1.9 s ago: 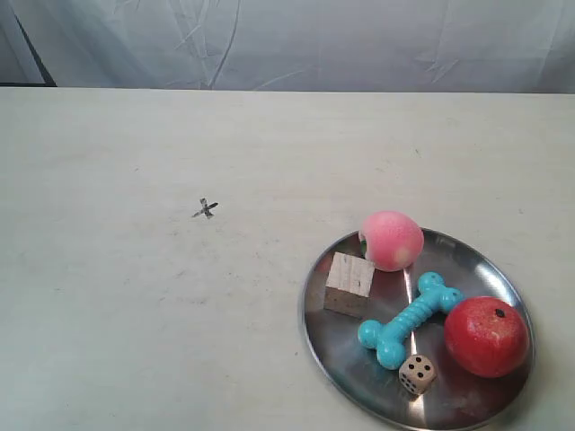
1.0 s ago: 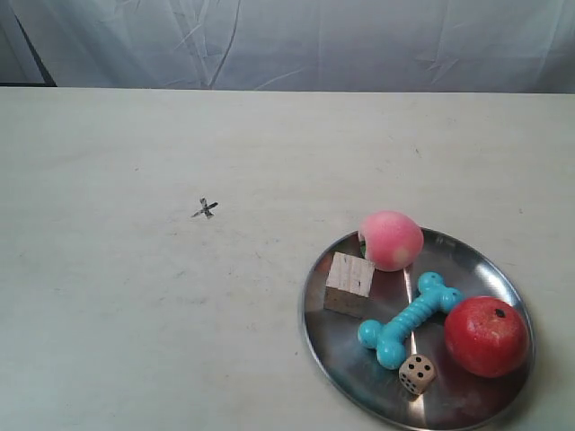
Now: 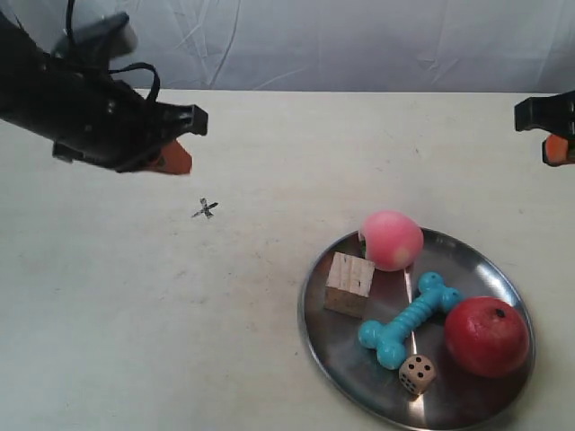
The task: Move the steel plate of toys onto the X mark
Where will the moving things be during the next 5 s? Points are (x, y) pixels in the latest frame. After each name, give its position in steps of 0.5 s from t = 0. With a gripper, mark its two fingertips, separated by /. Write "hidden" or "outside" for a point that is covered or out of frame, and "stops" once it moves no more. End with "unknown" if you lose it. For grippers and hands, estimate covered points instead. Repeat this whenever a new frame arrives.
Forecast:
round steel plate: (418, 329) (418, 329) (418, 329) (418, 329) (418, 329) (418, 329) (418, 329) (417, 328) (408, 324) (406, 318) (400, 312)
pink toy peach: (391, 241) (391, 241) (391, 241) (391, 241) (391, 241) (391, 241) (391, 241) (390, 240) (384, 237) (389, 231) (382, 226)
wooden cube: (349, 285) (349, 285) (349, 285) (349, 285) (349, 285) (349, 285) (349, 285) (347, 284) (340, 278) (342, 268) (336, 264)
turquoise toy bone: (410, 320) (410, 320) (410, 320) (410, 320) (410, 320) (410, 320) (410, 320) (408, 319) (399, 313) (396, 307) (391, 302)
red toy apple: (486, 336) (486, 336) (486, 336) (486, 336) (486, 336) (486, 336) (486, 336) (484, 335) (470, 331) (466, 327) (459, 322)
small wooden die: (417, 374) (417, 374) (417, 374) (417, 374) (417, 374) (417, 374) (417, 374) (415, 373) (405, 364) (399, 356) (392, 351)
robot's left gripper: (190, 165)/(190, 165) (226, 208)/(226, 208) (248, 249)/(248, 249) (265, 255)/(279, 241) (281, 295)/(304, 272) (303, 311)/(327, 287) (308, 307)/(319, 296) (302, 310)/(314, 301) (307, 318)/(321, 310) (314, 303)/(316, 302) (311, 302)/(313, 301)
robot's right gripper: (551, 156)/(551, 156) (561, 230)/(561, 230) (551, 293)/(555, 296) (539, 292)/(573, 312) (529, 308)/(562, 330) (526, 312)/(558, 334) (506, 319)/(536, 343) (503, 320)/(530, 342) (499, 332)/(513, 340) (501, 335)/(510, 340) (494, 330)/(502, 335)

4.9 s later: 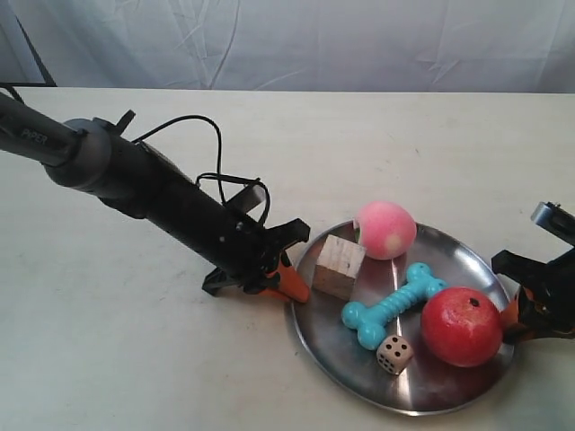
round steel plate: (402, 316) (390, 298) (378, 279) (350, 257) (298, 227) (245, 197) (211, 191) (204, 215) (200, 218) (202, 222) (207, 224)
pink toy peach: (385, 230) (370, 213) (355, 196) (328, 176) (283, 150) (237, 125) (207, 123) (200, 152) (197, 156) (202, 159) (206, 161)
wooden cube: (339, 267) (325, 253) (312, 238) (285, 218) (238, 190) (191, 161) (161, 157) (155, 186) (157, 189) (165, 193) (170, 196)
turquoise toy bone: (394, 305) (381, 288) (369, 270) (341, 248) (291, 220) (241, 192) (208, 186) (200, 210) (196, 213) (196, 217) (200, 220)
red toy apple: (462, 326) (448, 306) (433, 285) (403, 262) (348, 234) (293, 207) (255, 200) (246, 220) (238, 221) (233, 223) (239, 225)
small wooden die: (394, 355) (382, 337) (370, 319) (341, 297) (289, 266) (236, 235) (202, 227) (196, 248) (190, 250) (191, 253) (198, 257)
robot's left gripper: (312, 303)/(313, 302) (306, 298)/(308, 298) (285, 282)/(287, 282) (276, 267)/(278, 266) (228, 228)/(230, 227) (175, 200)/(177, 199) (132, 186)/(135, 185) (133, 215)/(137, 213) (126, 220)/(133, 217) (121, 226)/(151, 214) (95, 233)/(128, 225)
robot's right gripper: (495, 331)/(503, 336) (493, 319)/(498, 322) (465, 302)/(468, 303) (458, 278)/(460, 279) (399, 243)/(402, 245) (338, 207)/(342, 208) (287, 202)/(290, 203) (285, 224)/(288, 226) (281, 223)/(286, 225) (264, 222)/(292, 231) (298, 231)/(327, 232)

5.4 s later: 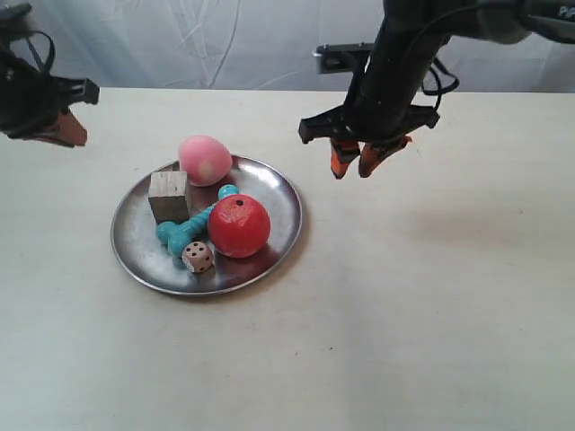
robot's left gripper: (80, 141)/(87, 140) outside outside outside outside outside outside outside outside outside outside
robot's right gripper: (335, 176)/(364, 171) (434, 139)/(435, 139) (567, 174)/(568, 174) outside outside outside outside stops

